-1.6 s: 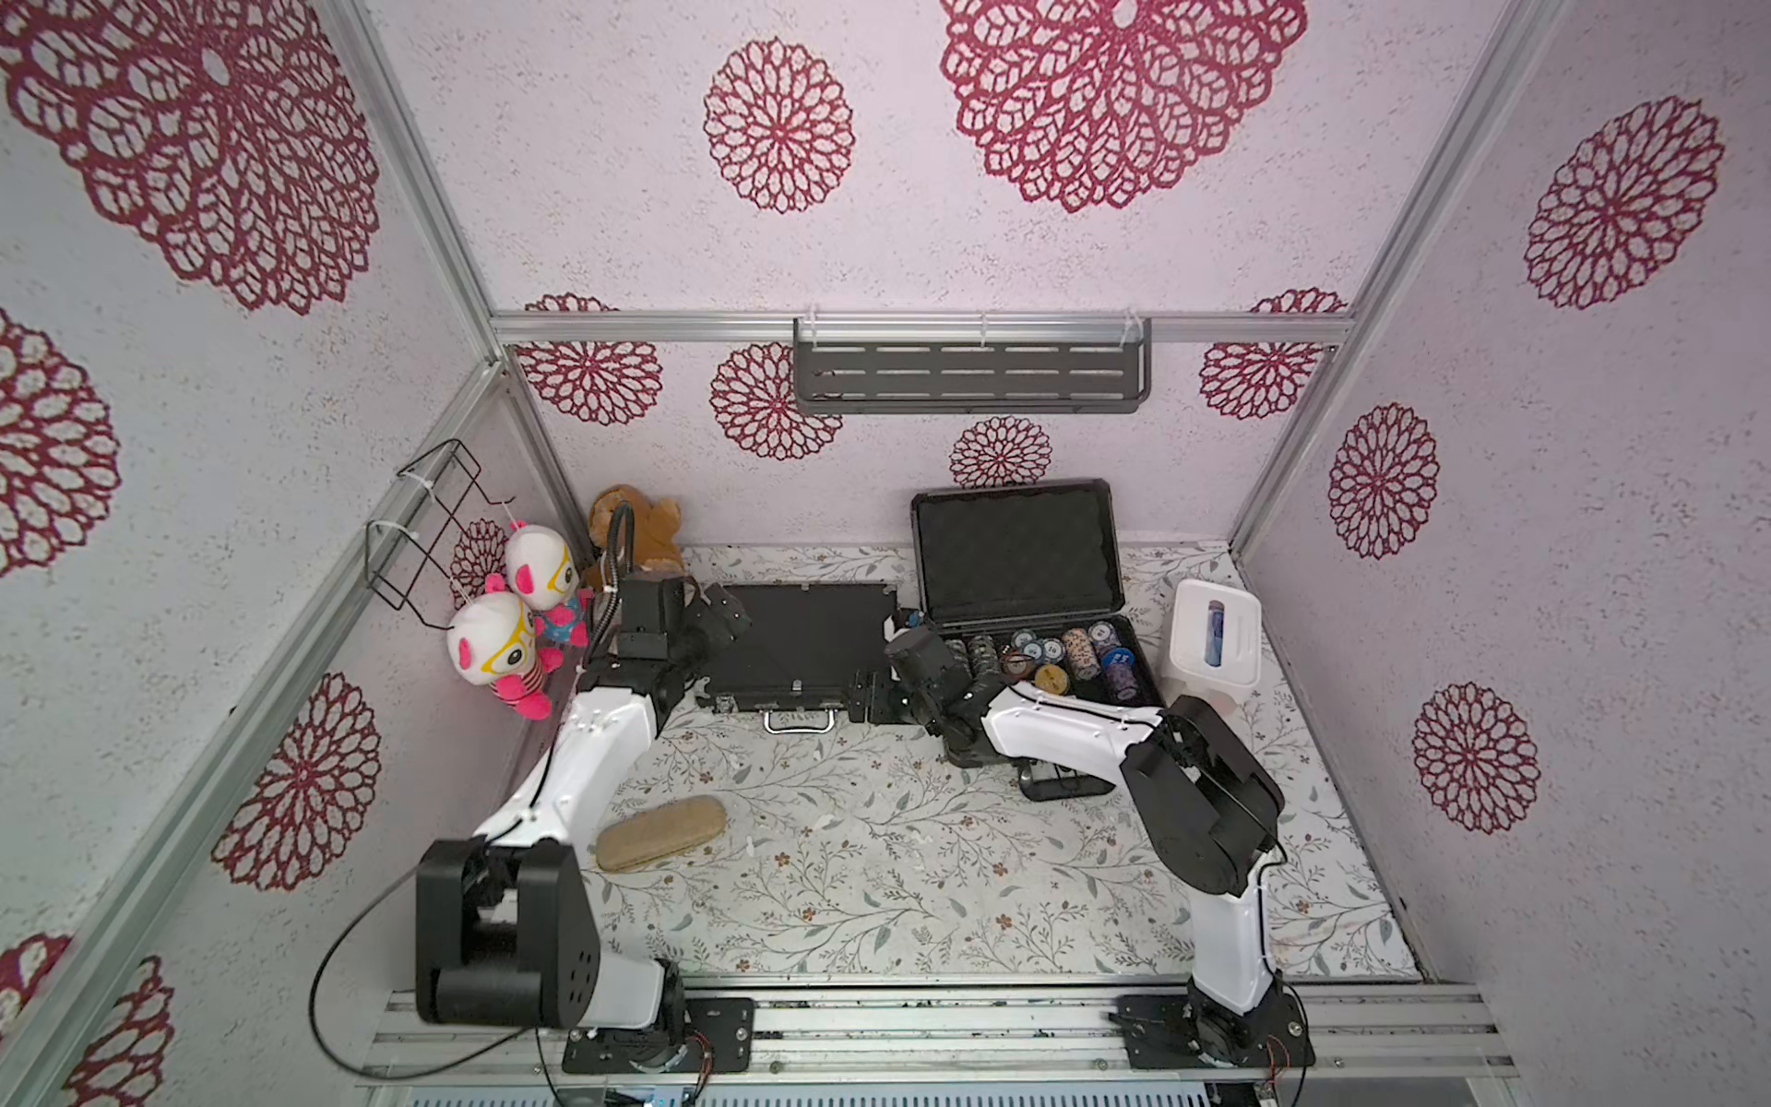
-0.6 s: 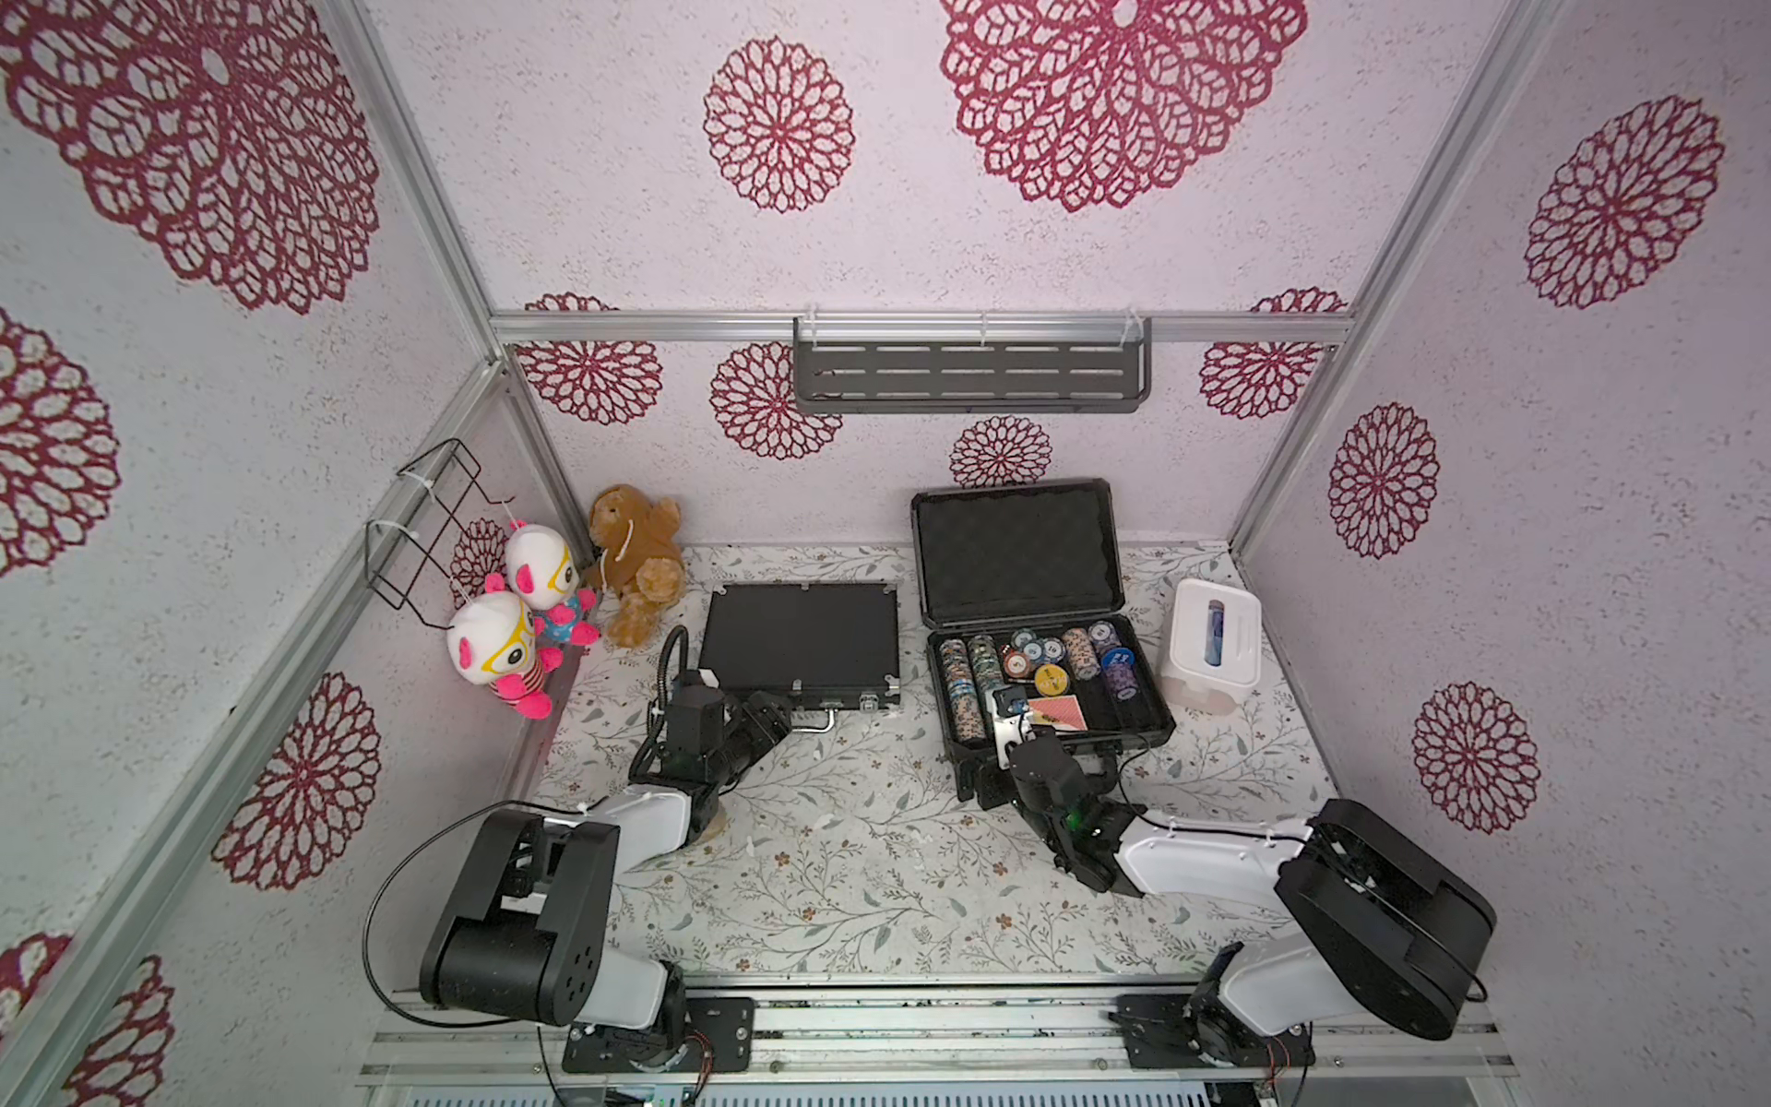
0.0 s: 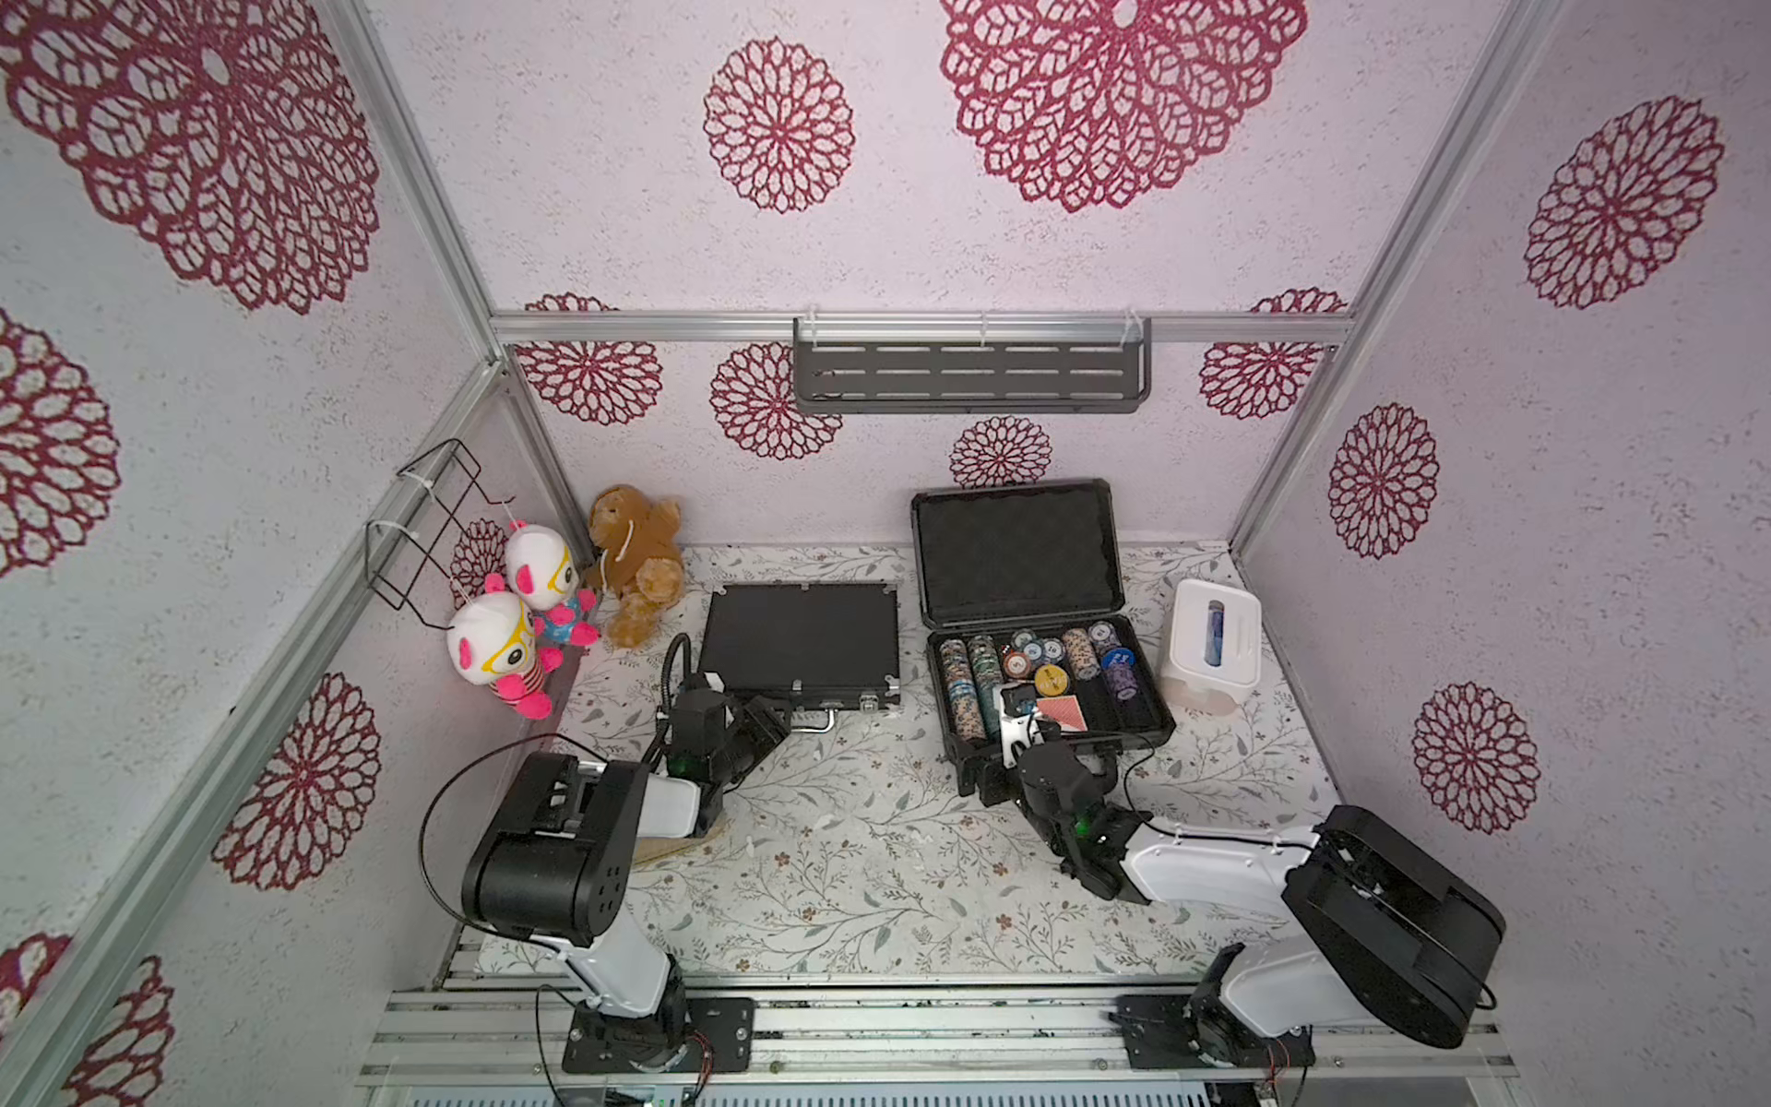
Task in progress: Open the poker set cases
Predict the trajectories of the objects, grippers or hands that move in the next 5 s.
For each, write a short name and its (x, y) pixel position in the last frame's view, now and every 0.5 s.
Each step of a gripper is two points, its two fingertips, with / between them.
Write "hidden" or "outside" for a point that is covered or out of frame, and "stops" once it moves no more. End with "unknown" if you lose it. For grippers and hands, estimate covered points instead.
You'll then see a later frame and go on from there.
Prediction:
robot's left gripper: (766, 730)/(789, 707) (767, 728)/(792, 704) (769, 717)/(785, 691) (774, 728)/(786, 703) (780, 729)/(788, 706) (789, 723)/(791, 704) (799, 718)/(797, 700) (798, 710)/(797, 703) (804, 705)/(803, 699) (831, 693)/(830, 685) (832, 687)/(831, 679)
robot's right gripper: (951, 739)/(1013, 722) (951, 738)/(1013, 721) (951, 740)/(1013, 722) (952, 738)/(1014, 721) (954, 736)/(1017, 719) (957, 731)/(1021, 716) (961, 728)/(1025, 714) (969, 731)/(1033, 718) (984, 725)/(1052, 716) (916, 681)/(967, 702) (902, 684)/(920, 716)

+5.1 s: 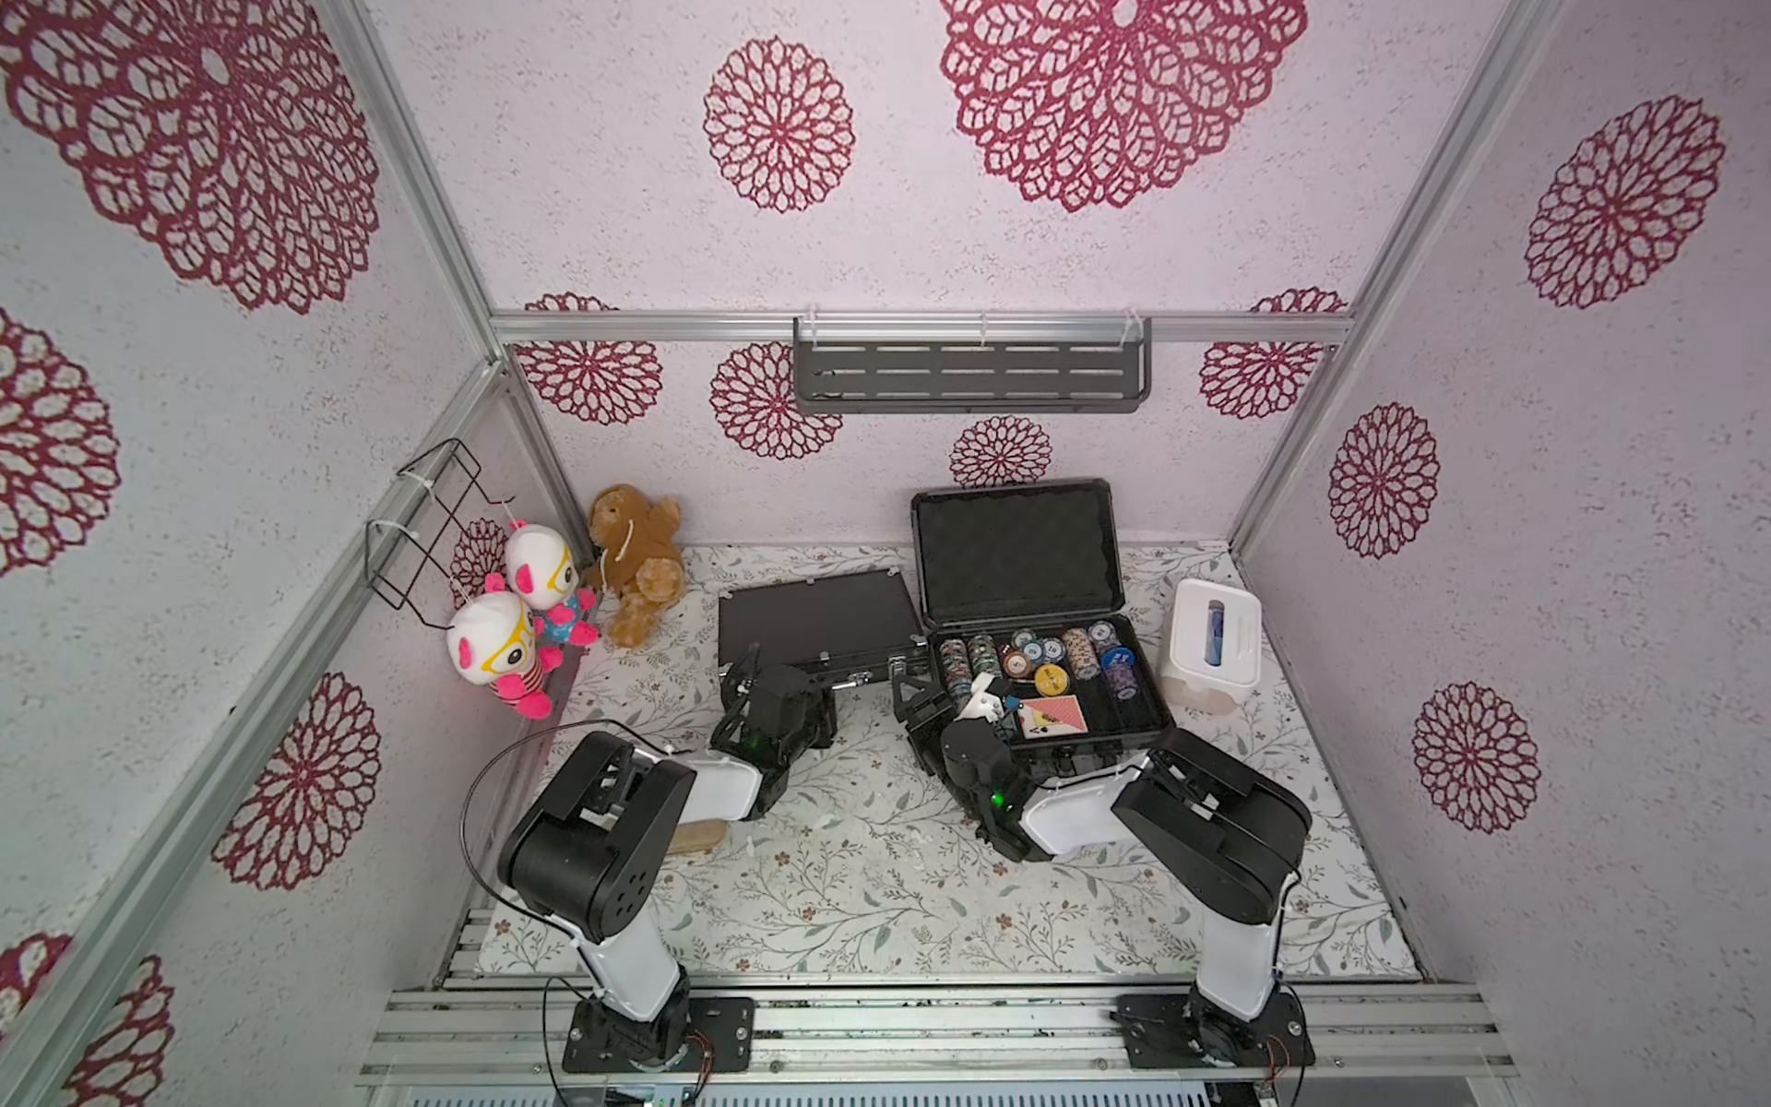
robot's left gripper: (832, 683)/(830, 675) (827, 679)/(826, 671) (826, 683)/(824, 675) (824, 695)/(822, 687) (824, 693)/(822, 685) (821, 694)/(819, 687) (820, 698)/(818, 690) (821, 709)/(820, 701) (817, 722)/(815, 714) (820, 733)/(819, 712) (815, 743)/(817, 711)
robot's right gripper: (898, 678)/(911, 710) (898, 670)/(903, 703) (901, 675)/(903, 707) (896, 668)/(898, 699) (896, 671)/(897, 692) (892, 672)/(893, 693) (891, 675)/(895, 696) (894, 684)/(900, 707) (902, 667)/(919, 698) (874, 707)/(903, 734) (874, 697)/(902, 725)

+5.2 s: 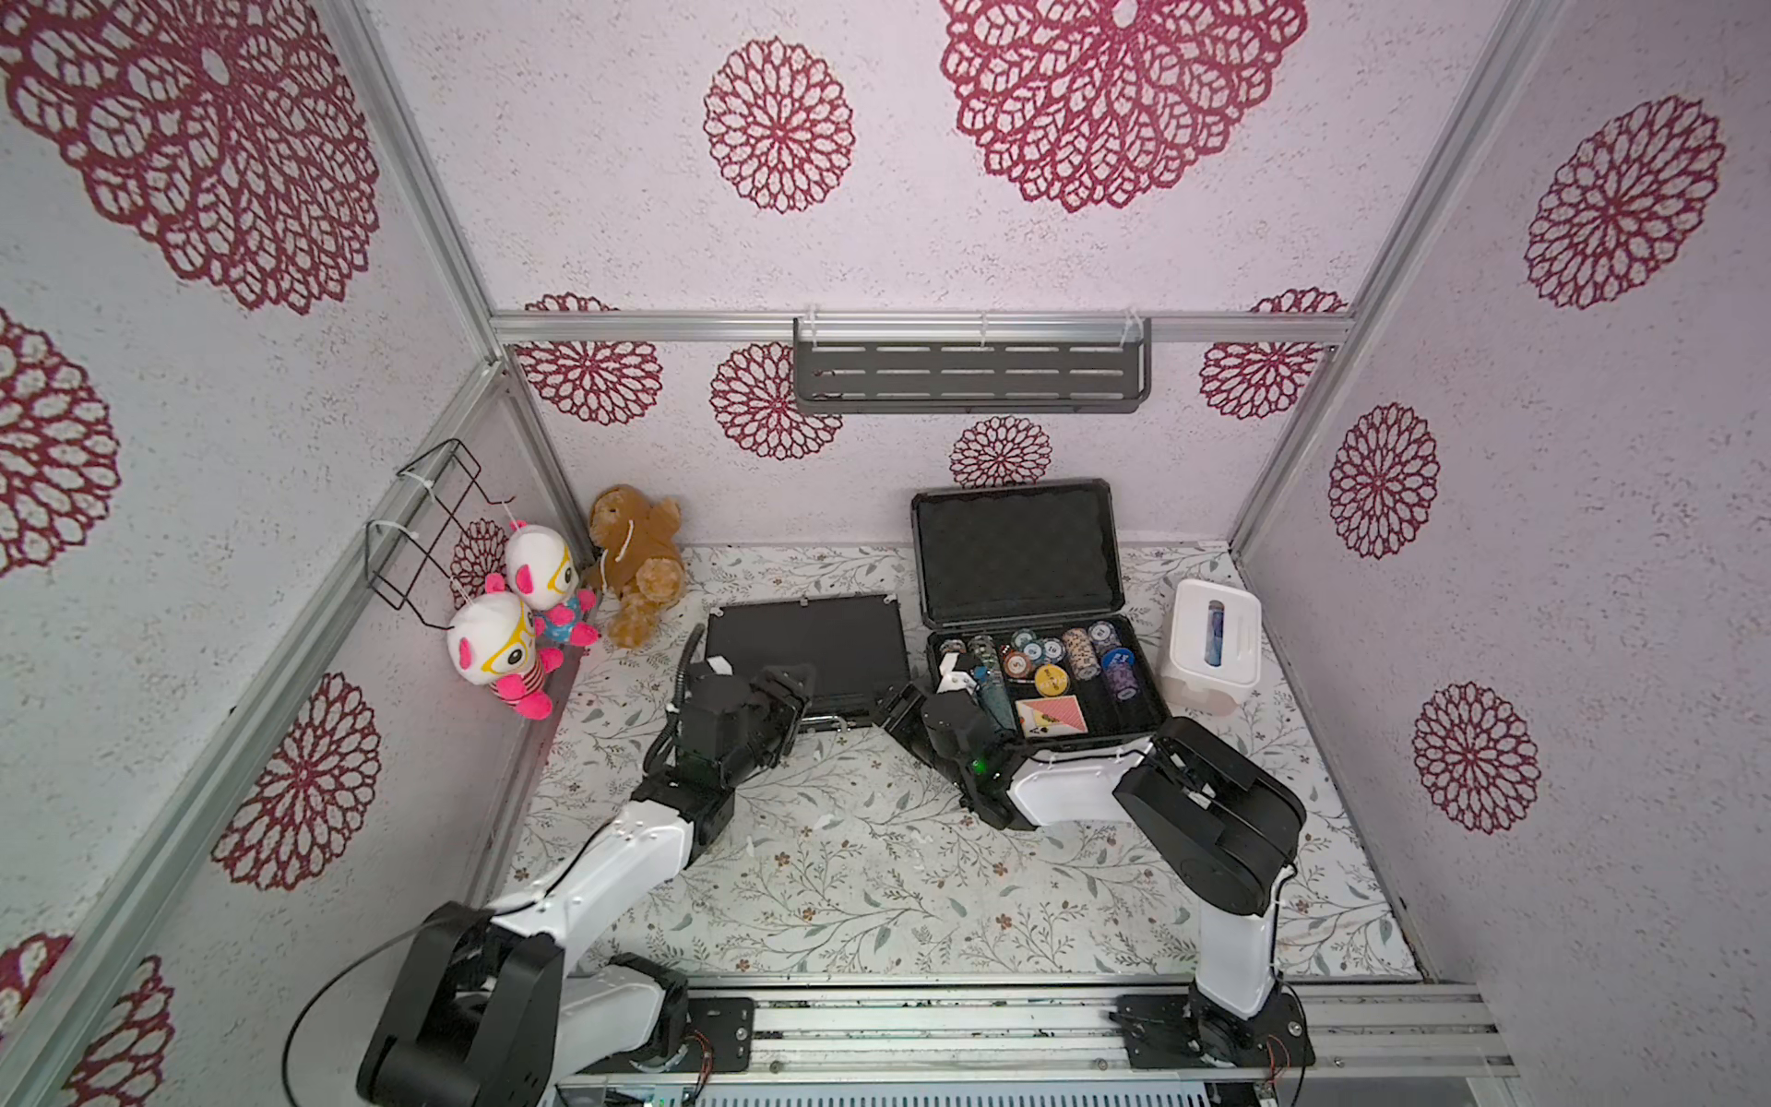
black poker case with silver latches: (802, 661) (802, 661) (802, 660) (801, 648) (800, 628) (800, 617) stops
robot's left gripper: (799, 702)/(812, 669) (722, 719)/(752, 686) (674, 719)/(713, 688) (679, 724)/(718, 693) (680, 724)/(719, 692) (683, 725)/(721, 694) (685, 726)/(724, 695) (696, 726)/(736, 695) stops
robot's right gripper: (871, 685)/(901, 711) (872, 678)/(899, 705) (868, 661)/(893, 691) (860, 574)/(886, 606) (846, 504)/(874, 538) (838, 504)/(876, 538) (837, 490)/(882, 520) (850, 486)/(899, 512) (905, 580)/(967, 588) (1010, 656)/(1081, 653) (1154, 705)/(1232, 723)

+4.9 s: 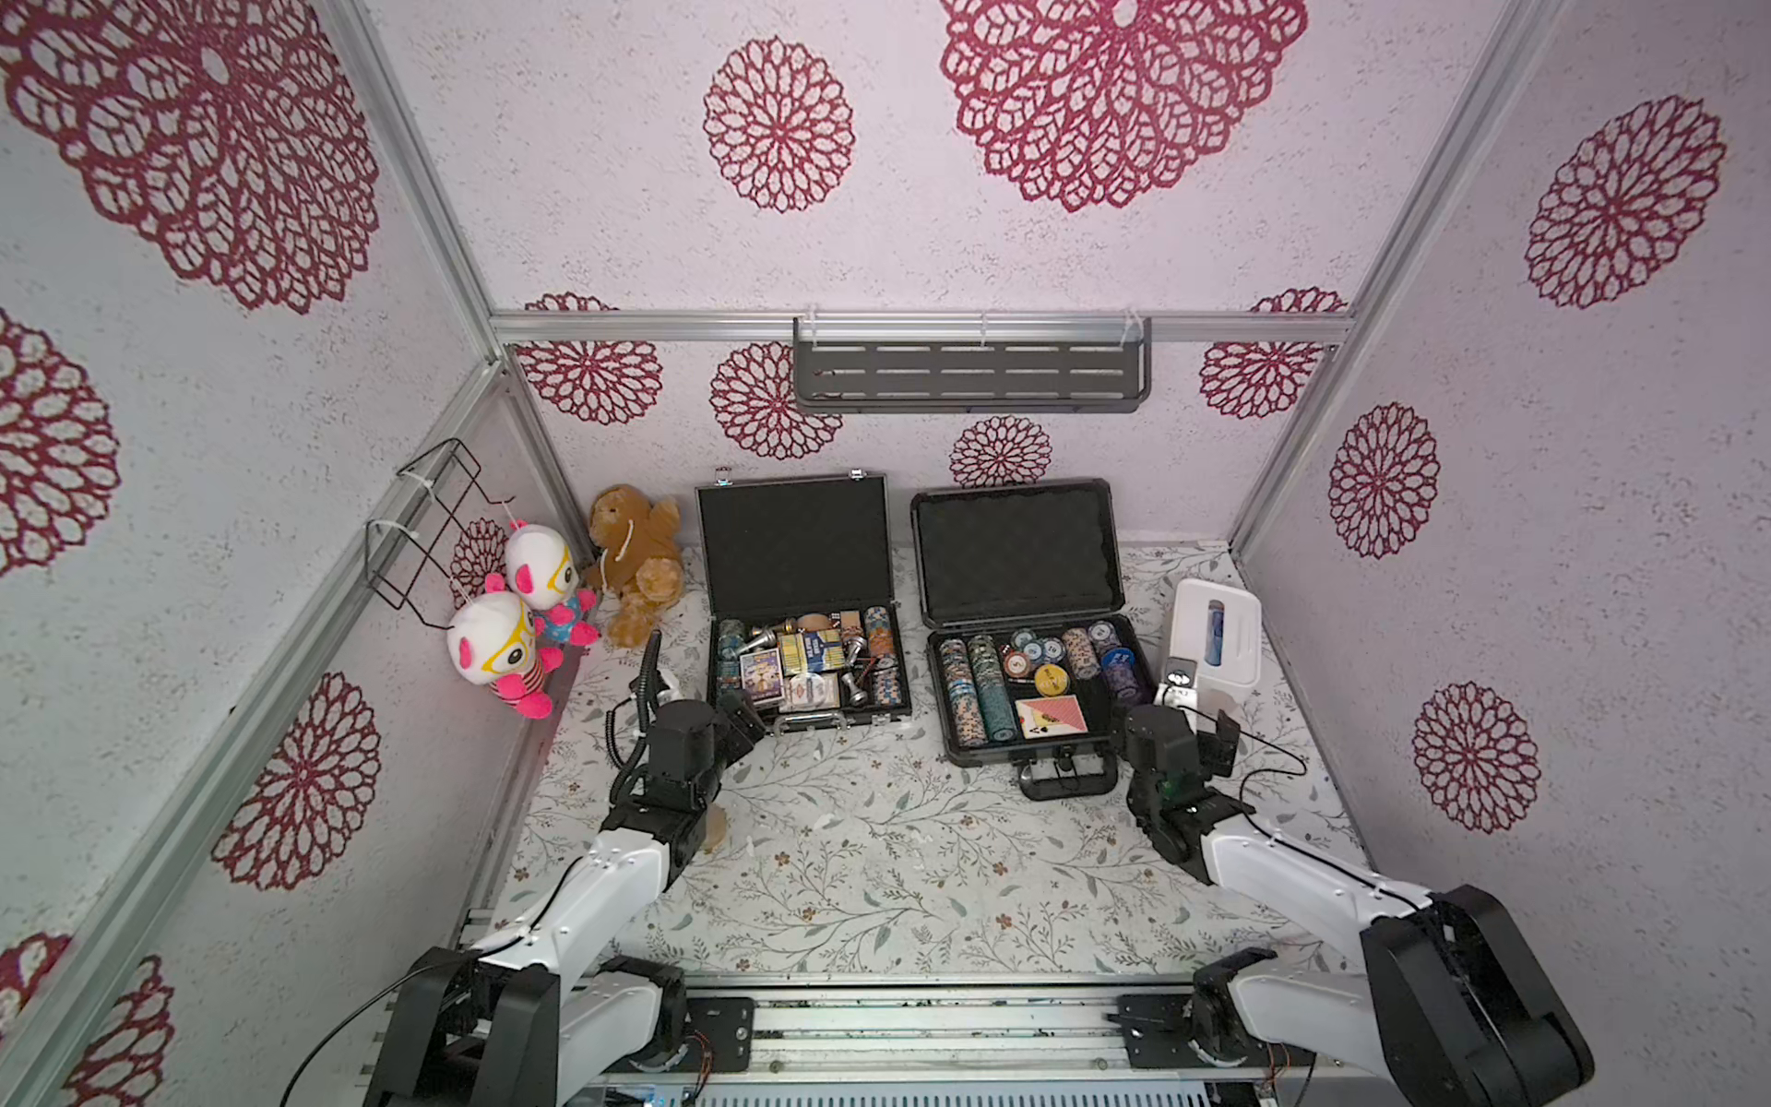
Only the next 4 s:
robot's left gripper: (705, 726)/(747, 695) (709, 725)/(750, 695) (711, 722)/(753, 691) (687, 716)/(747, 684) (627, 711)/(699, 682) (631, 698)/(705, 678) (630, 714)/(703, 705) (614, 667)/(683, 657) (619, 678)/(686, 666)
robot's right gripper: (1140, 700)/(1217, 715) (1190, 720)/(1266, 748) (1148, 708)/(1221, 721) stops

